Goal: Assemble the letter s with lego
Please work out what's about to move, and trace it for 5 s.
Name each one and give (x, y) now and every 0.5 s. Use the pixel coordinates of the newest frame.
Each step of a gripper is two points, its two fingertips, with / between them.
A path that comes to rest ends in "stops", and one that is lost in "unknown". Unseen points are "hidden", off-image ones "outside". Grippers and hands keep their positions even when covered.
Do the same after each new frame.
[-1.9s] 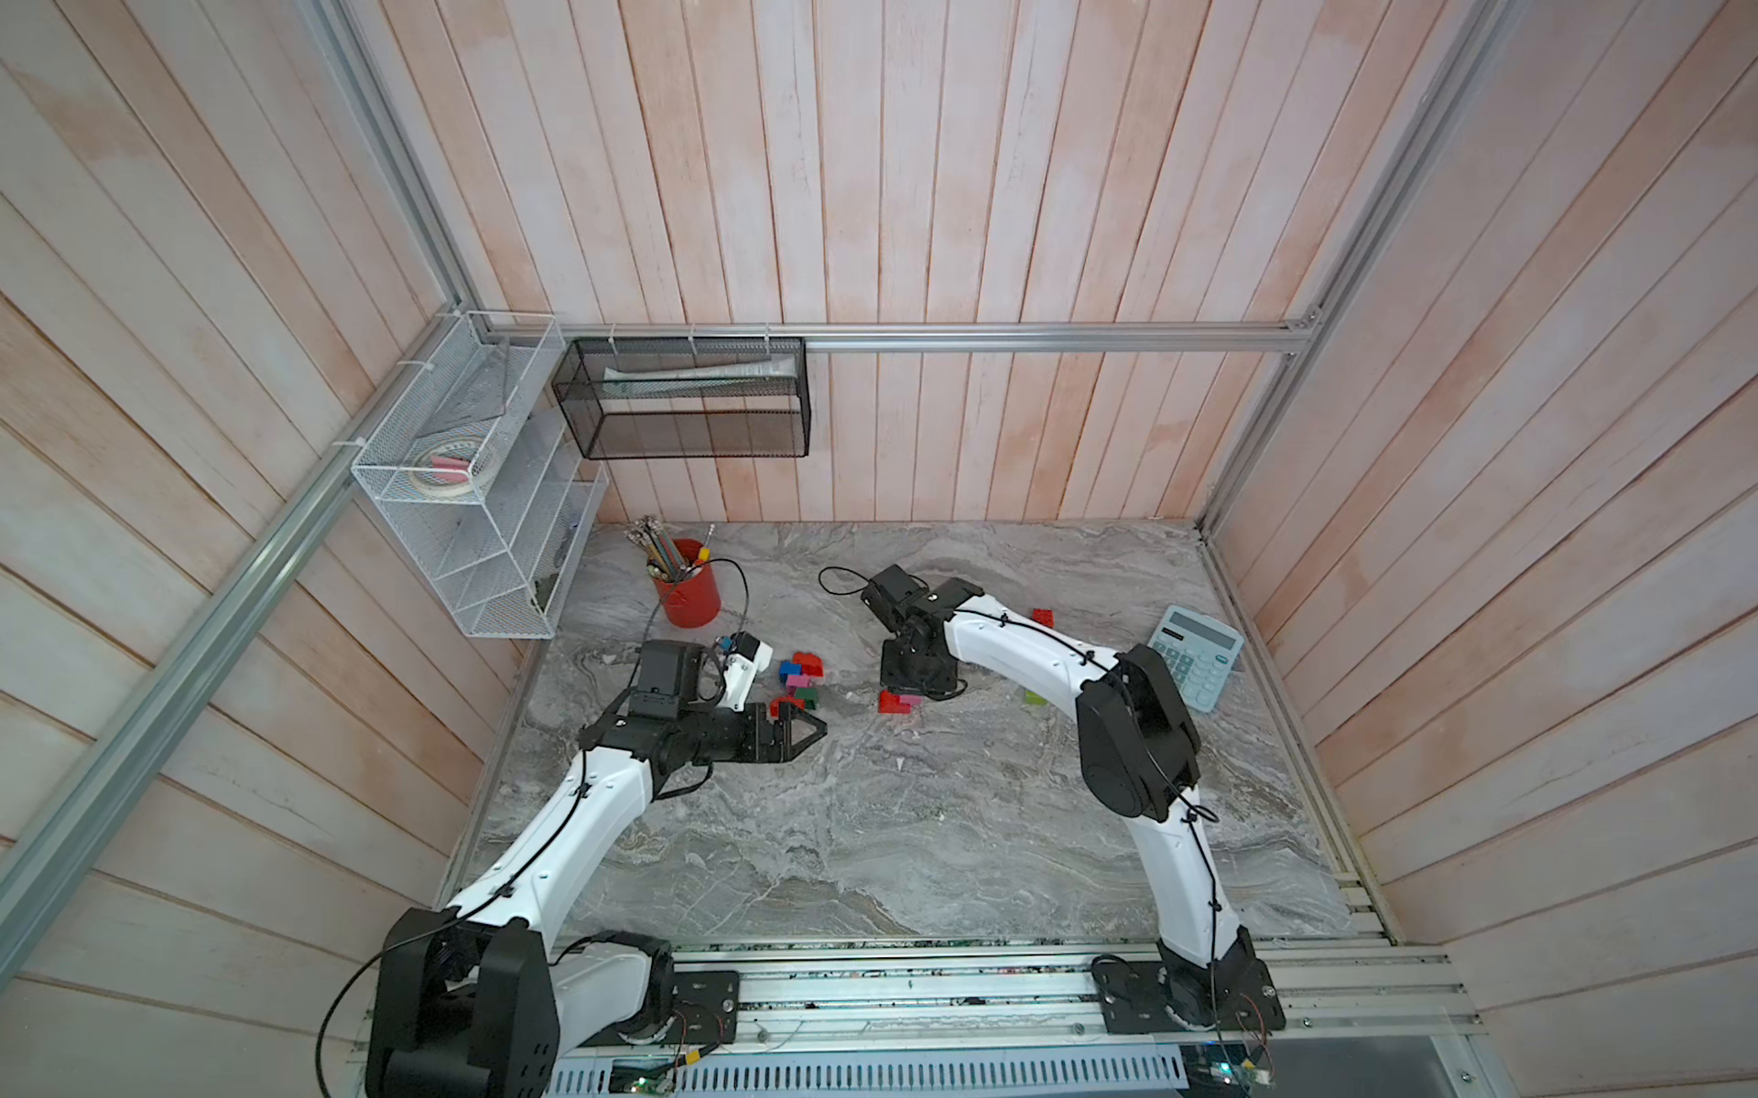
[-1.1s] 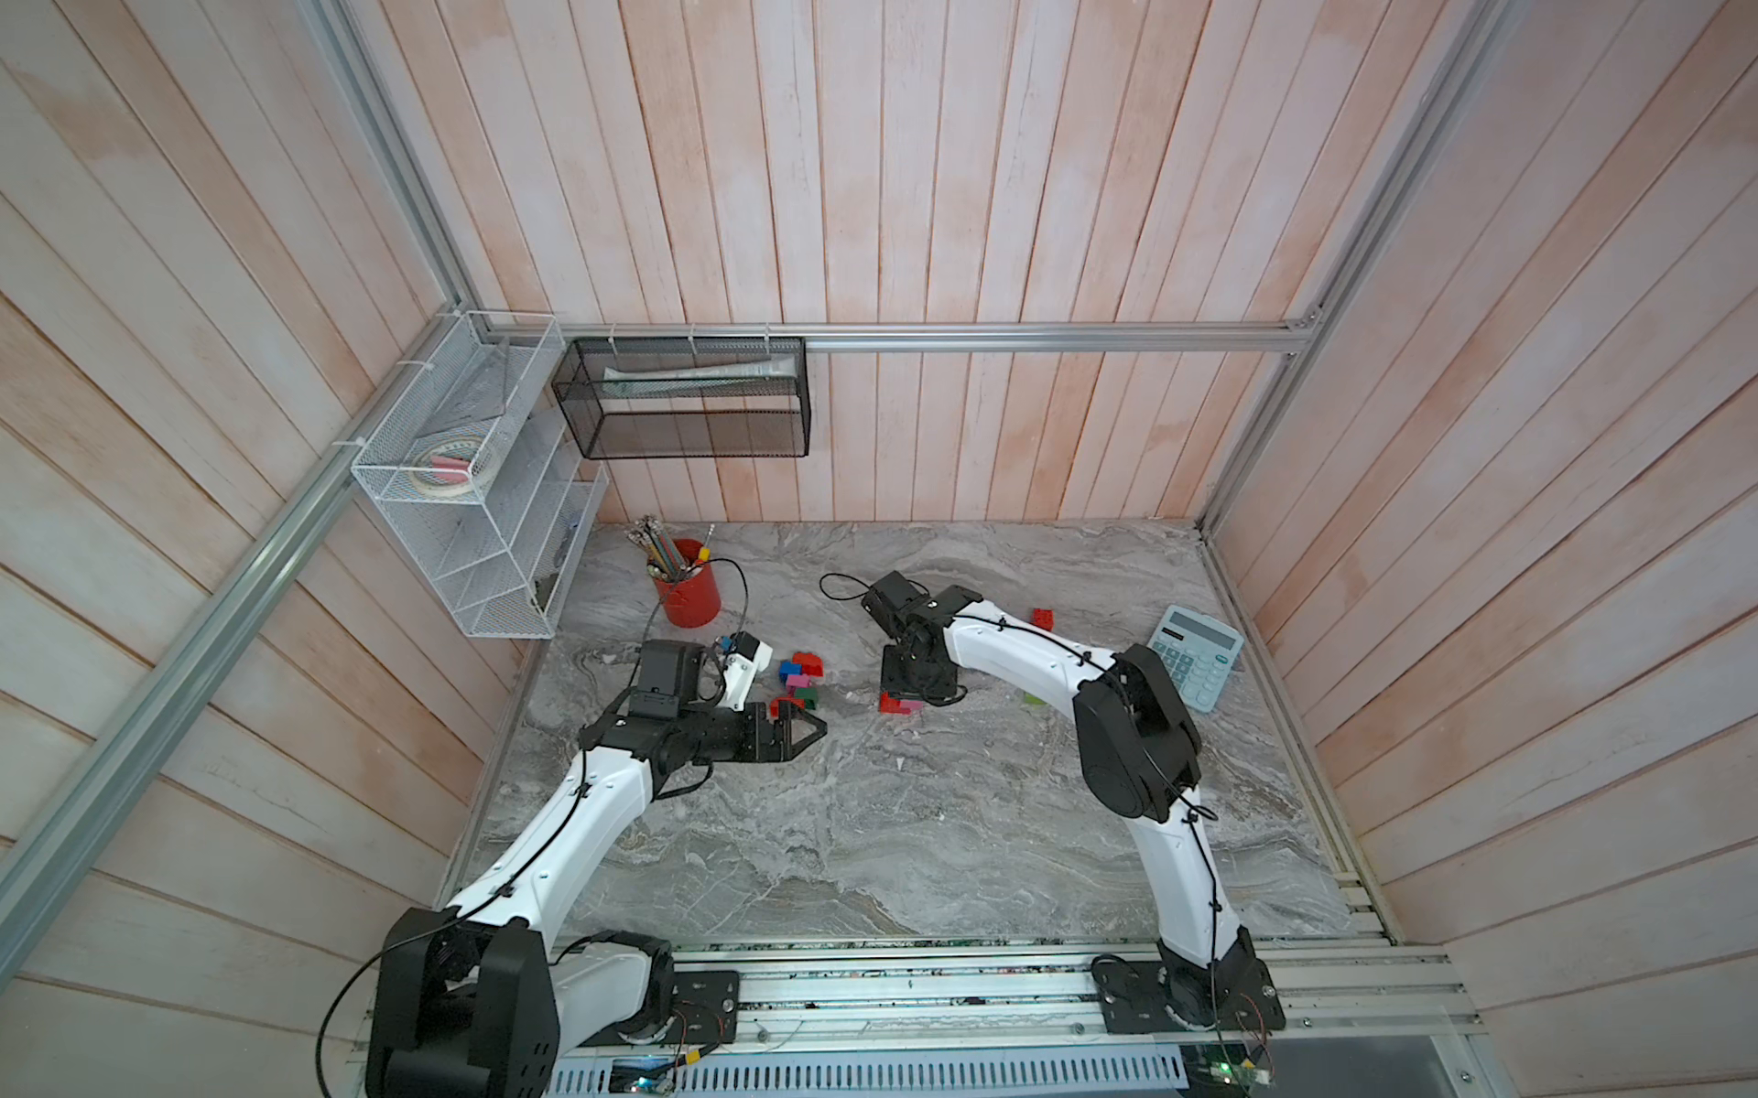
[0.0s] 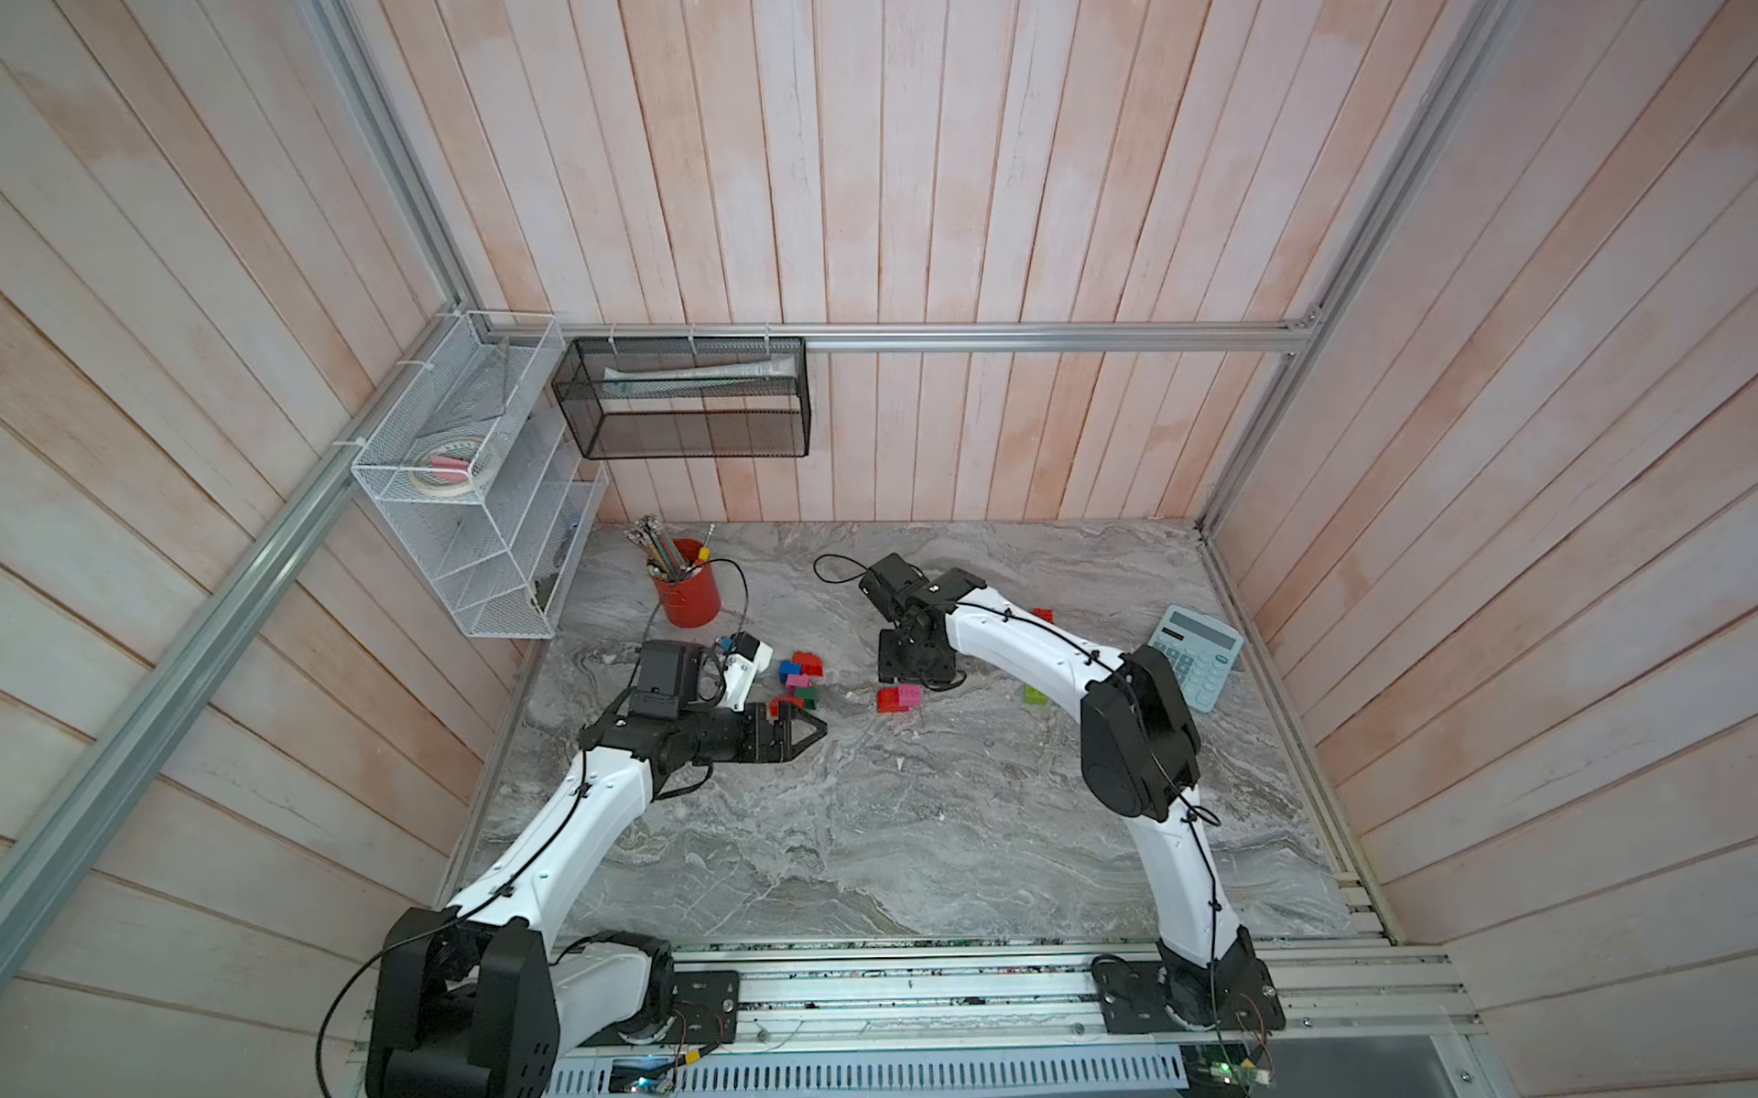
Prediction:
lime green lego brick: (1033, 694) hidden (1033, 694) (1033, 694) (1034, 693) (1031, 691) (1005, 689) (969, 690) (929, 691) (898, 692) (897, 692)
robot's left gripper: (778, 732)/(825, 730) (802, 726)/(845, 723) (821, 720)/(862, 714) (822, 722)/(863, 715) (822, 723)/(864, 717) (821, 726)/(863, 720) (817, 724)/(860, 720) (788, 713)/(832, 707) stops
robot's right gripper: (890, 674)/(925, 676) (984, 677)/(1026, 683) (1033, 682)/(1070, 690) (1025, 683)/(1052, 688) (1028, 683)/(1048, 687) (1029, 682)/(1050, 686) (1000, 686)/(1020, 688) (927, 657)/(947, 658) (887, 680)/(908, 679) stops

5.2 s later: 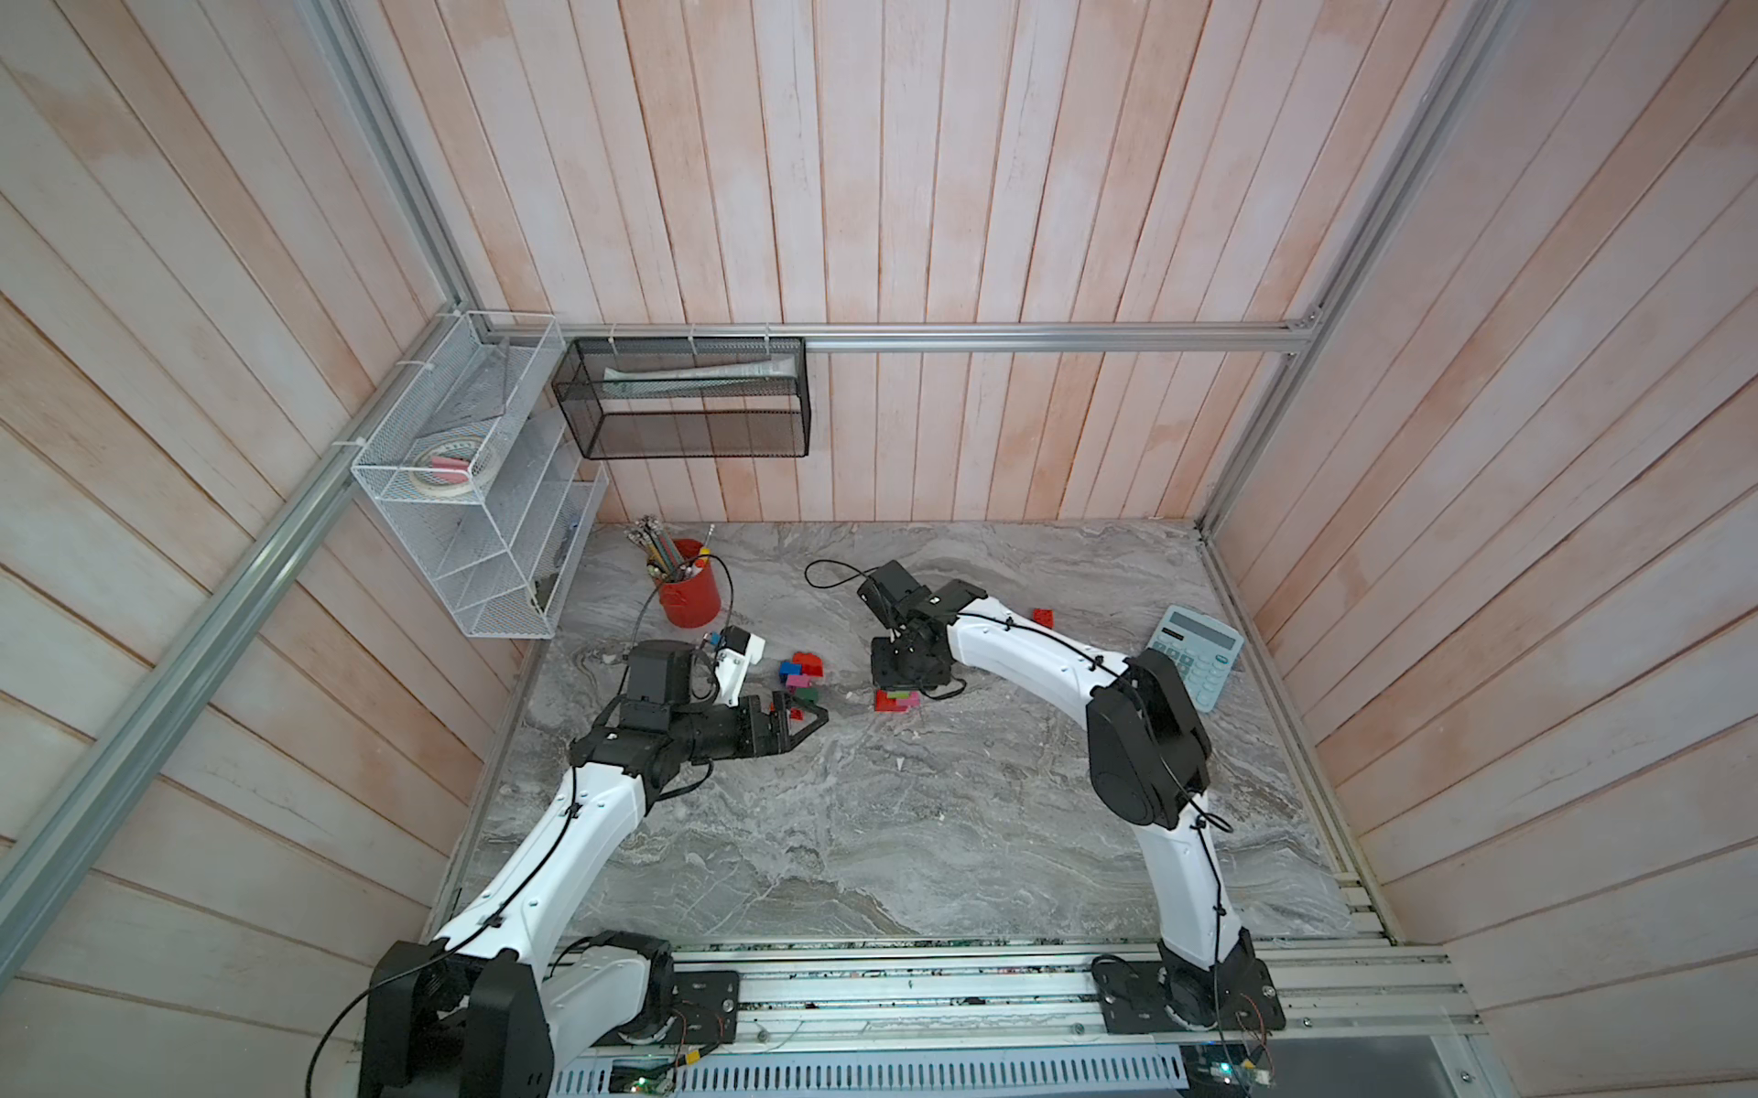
small red lego brick: (1041, 618) (1041, 618) (1041, 618) (1041, 618) hidden hidden (1041, 620) (1041, 620) (1041, 623) (1034, 647) (981, 705)
robot's left gripper: (783, 723)/(825, 717) (782, 728)/(825, 722) (782, 730)/(825, 724) (784, 731)/(826, 726) (801, 722)/(840, 716) (823, 710)/(860, 700) stops
robot's right gripper: (885, 681)/(906, 681) (883, 682)/(903, 683) (882, 682)/(903, 682) (873, 657)/(906, 658) (976, 625)/(1016, 630) (1030, 618)/(1069, 624) (1027, 606)/(1055, 611) (1031, 610)/(1051, 614) (1032, 611)/(1051, 614) (1028, 631)/(1047, 633) (972, 691)/(993, 693)

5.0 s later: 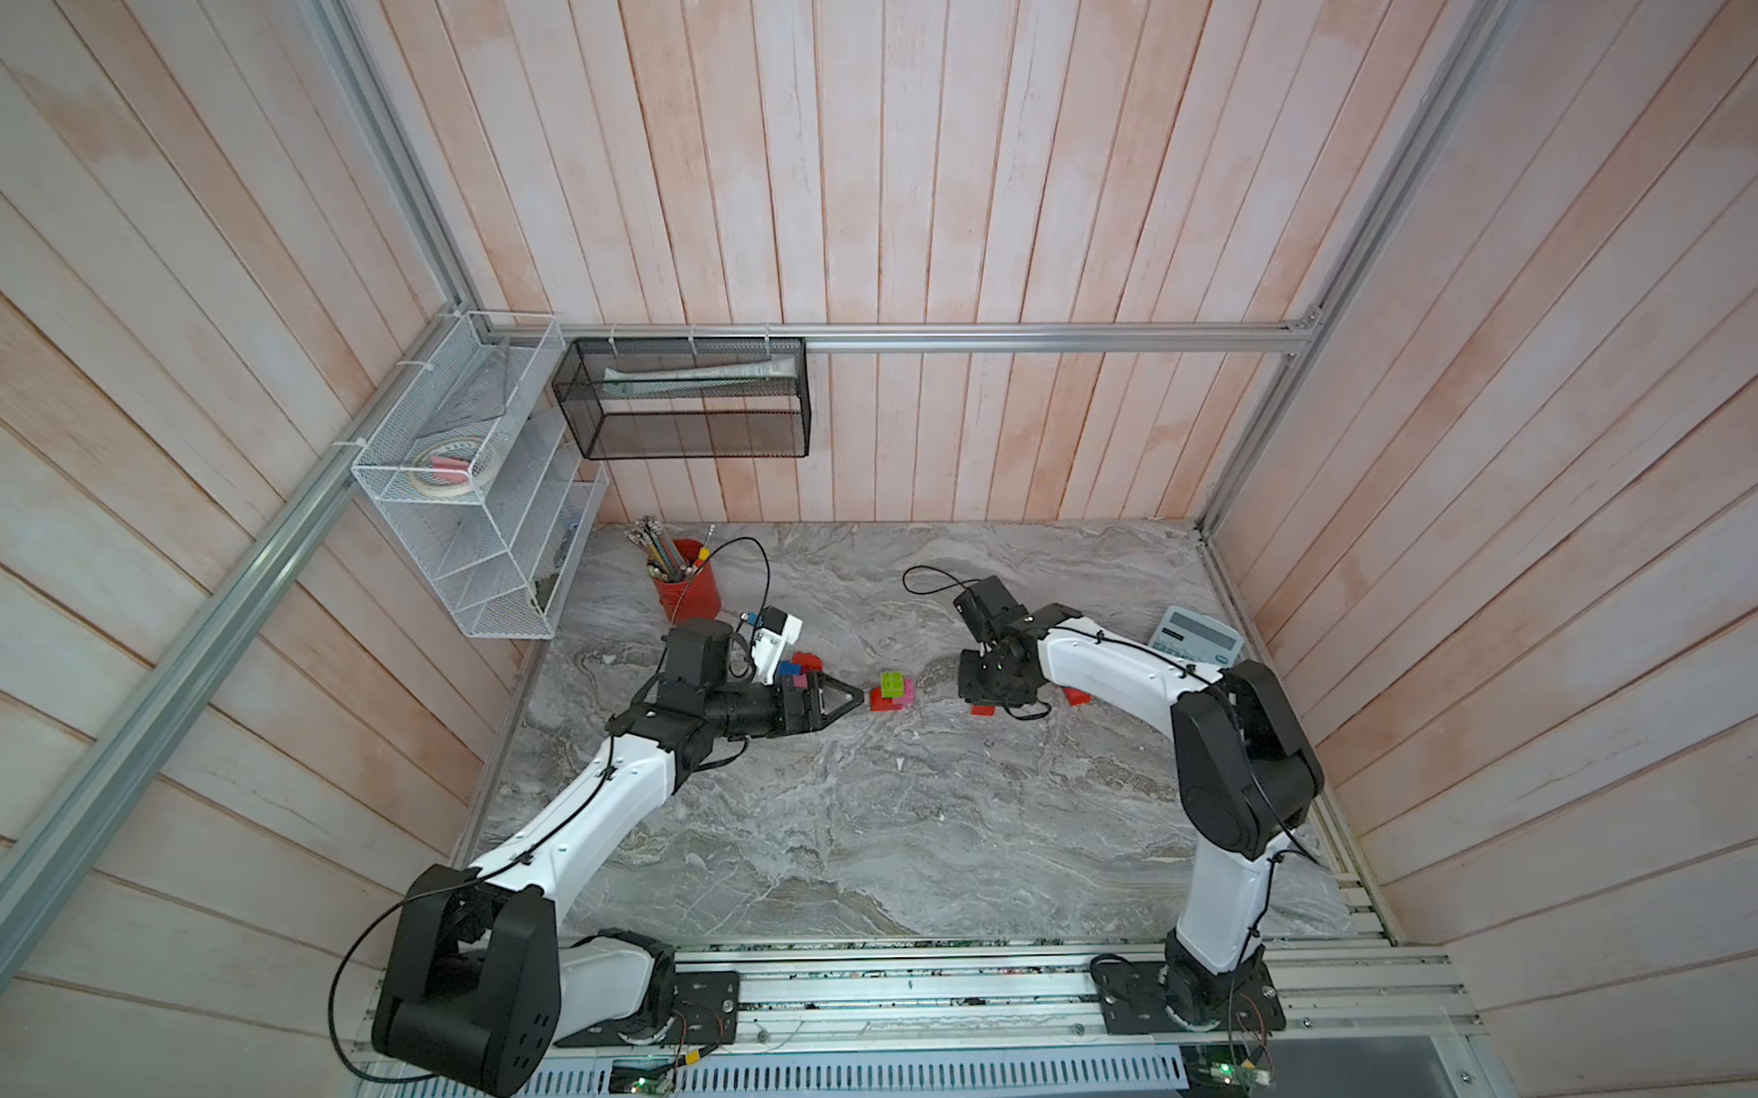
small red lego brick: (981, 705) (942, 747) (929, 755) stops
robot's left gripper: (823, 705)/(861, 697) (810, 720)/(849, 713) (801, 730)/(841, 722) (797, 732)/(836, 725) (803, 729)/(841, 721) (823, 723)/(859, 716) stops
robot's right gripper: (972, 691)/(993, 693) (932, 734)/(953, 737) (917, 742)/(941, 744) (910, 731)/(944, 734) (992, 678)/(1037, 677) (1067, 665)/(1114, 656) (1070, 680)/(1112, 667) (1063, 683)/(1094, 674) (1062, 682)/(1087, 675) (1064, 682)/(1083, 677) (1052, 685)/(1070, 678)

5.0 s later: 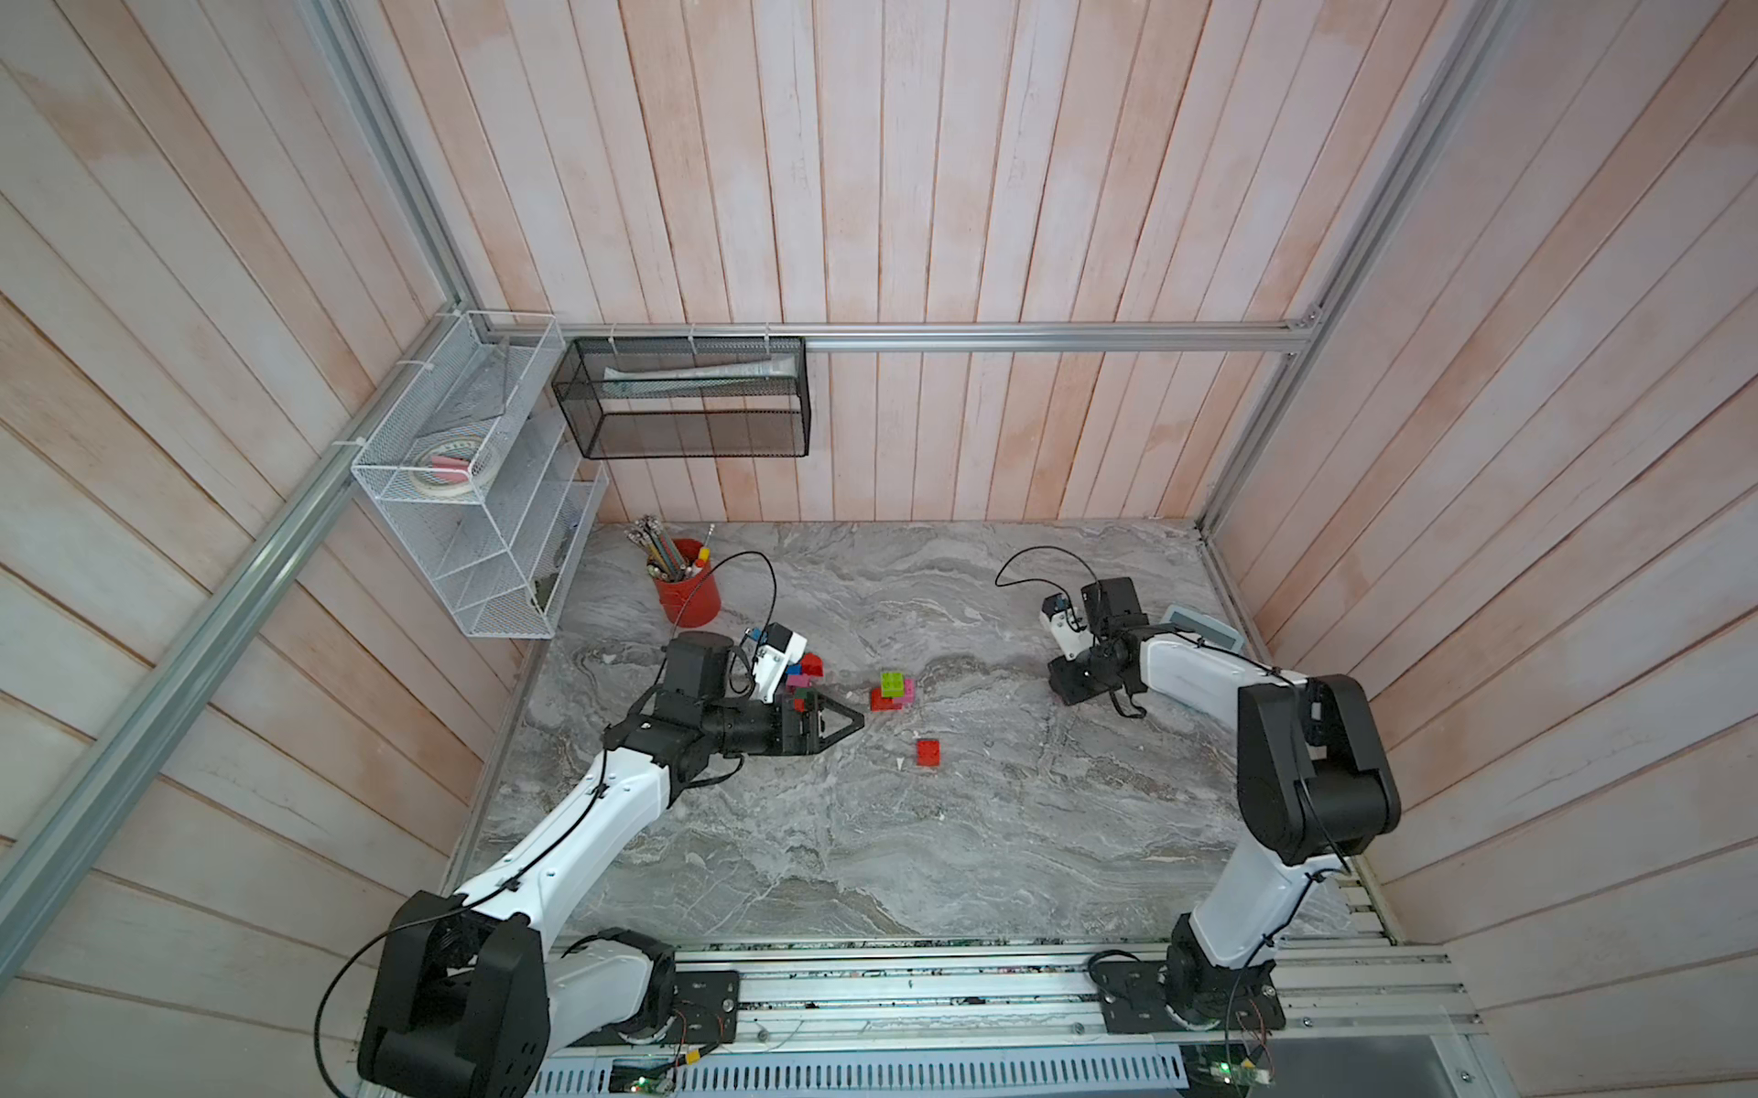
long red lego brick: (1063, 684) (1004, 702) (975, 717) (955, 730) (946, 739) stops
robot's left gripper: (824, 725)/(862, 722) (821, 721)/(860, 721) (803, 718)/(843, 718) (798, 719)/(838, 721) (799, 727)/(838, 728) (799, 726)/(838, 728) (800, 727)/(838, 728) (802, 728)/(839, 730) (803, 721)/(840, 729) (841, 702)/(870, 735) (901, 702)/(917, 753)
robot's right gripper: (1052, 685)/(1070, 678) (995, 714)/(1005, 697) (966, 734)/(969, 714) (945, 745)/(945, 725) (940, 754)/(940, 733) (938, 757)/(937, 737) (939, 760)/(939, 739) (939, 759)/(939, 737) (939, 746)/(943, 706) (971, 717)/(999, 683) (1004, 715)/(1038, 696)

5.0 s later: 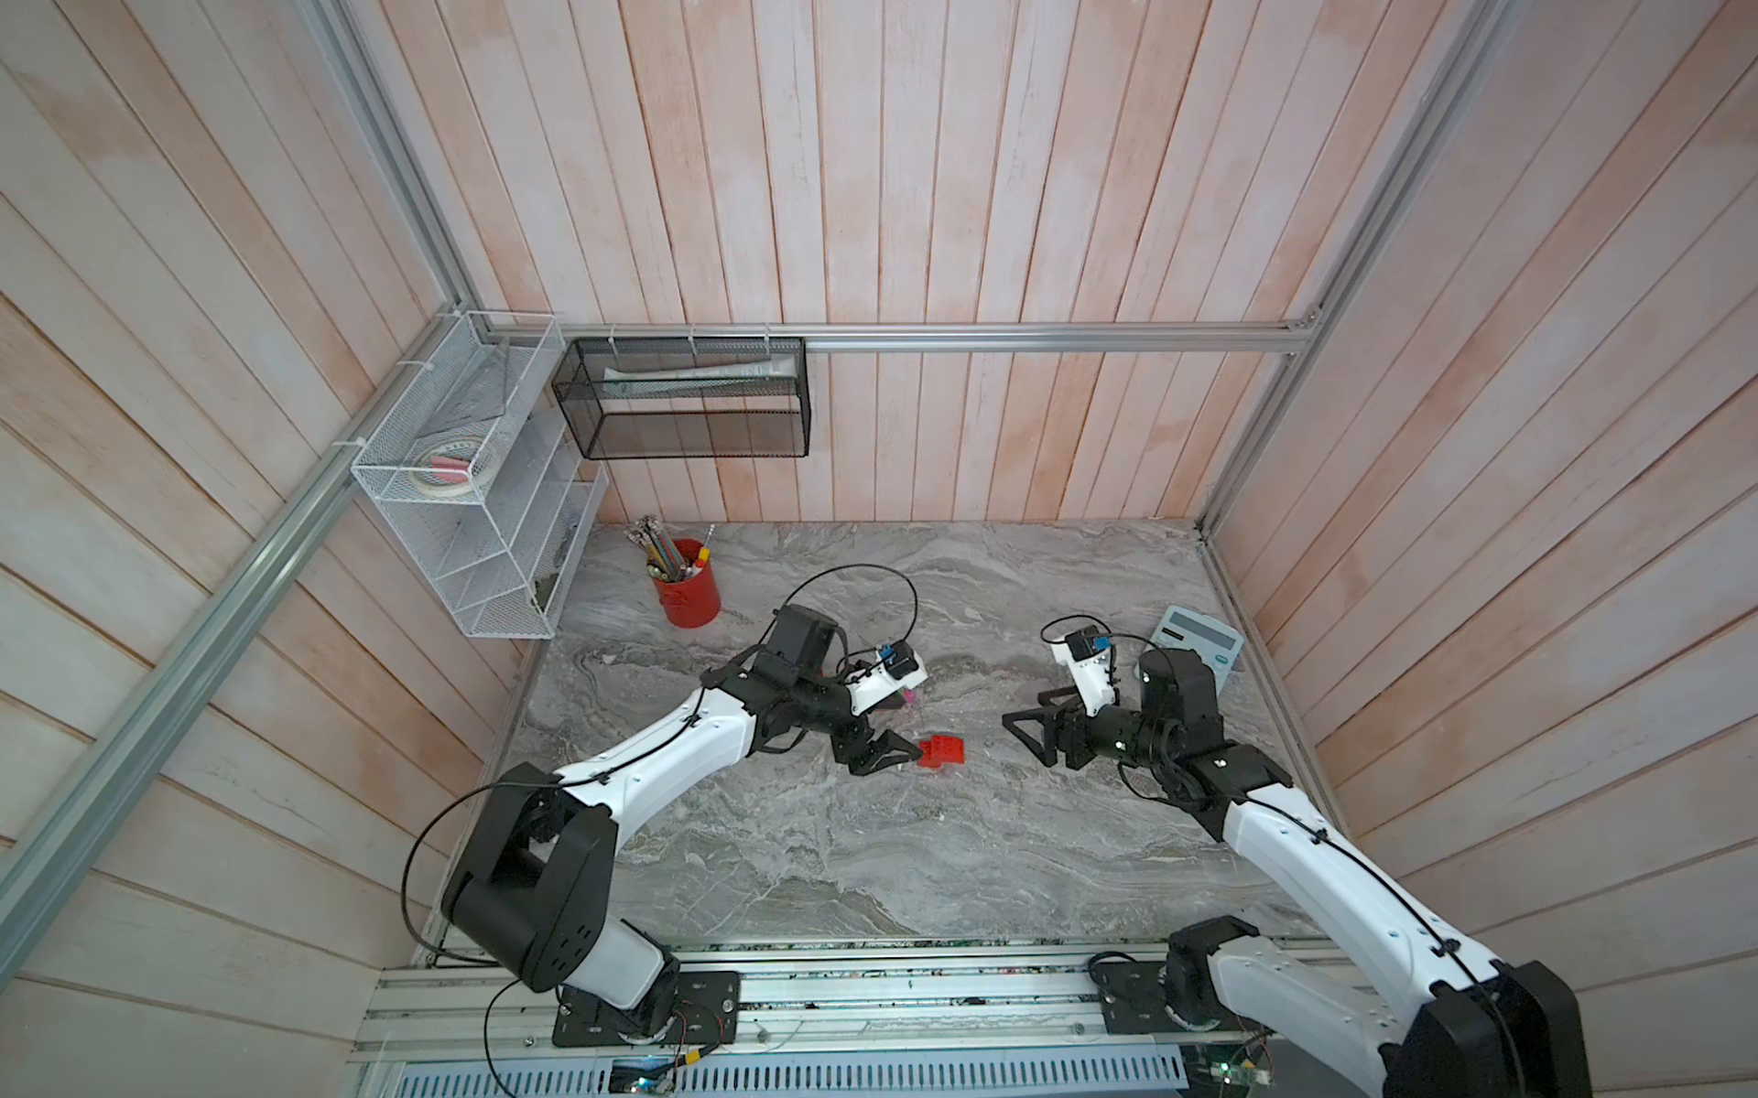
small red lego brick: (928, 752) (928, 752) (930, 752) (932, 752) (934, 752) (934, 752) (923, 727) (882, 686) stops
long red lego brick: (942, 747) (942, 747) (944, 748) (946, 749) (948, 749) (948, 749) (931, 722) (890, 681) (890, 667) stops
robot's left gripper: (904, 704)/(919, 755) (927, 732)/(934, 778) (924, 735)/(928, 773) (927, 741)/(931, 771) (929, 745)/(932, 770) (927, 746)/(930, 767) (911, 718)/(915, 739) (867, 680)/(873, 700) (869, 666)/(873, 686) stops
robot's right gripper: (1005, 718)/(1039, 699) (1017, 735)/(1050, 721) (1018, 737)/(1052, 724) (1019, 741)/(1052, 729) (1022, 740)/(1054, 728) (1021, 740)/(1051, 729) (996, 730)/(1018, 730) (961, 706)/(980, 715) (938, 691)/(955, 705) (919, 689)/(934, 705) (909, 682)/(922, 699)

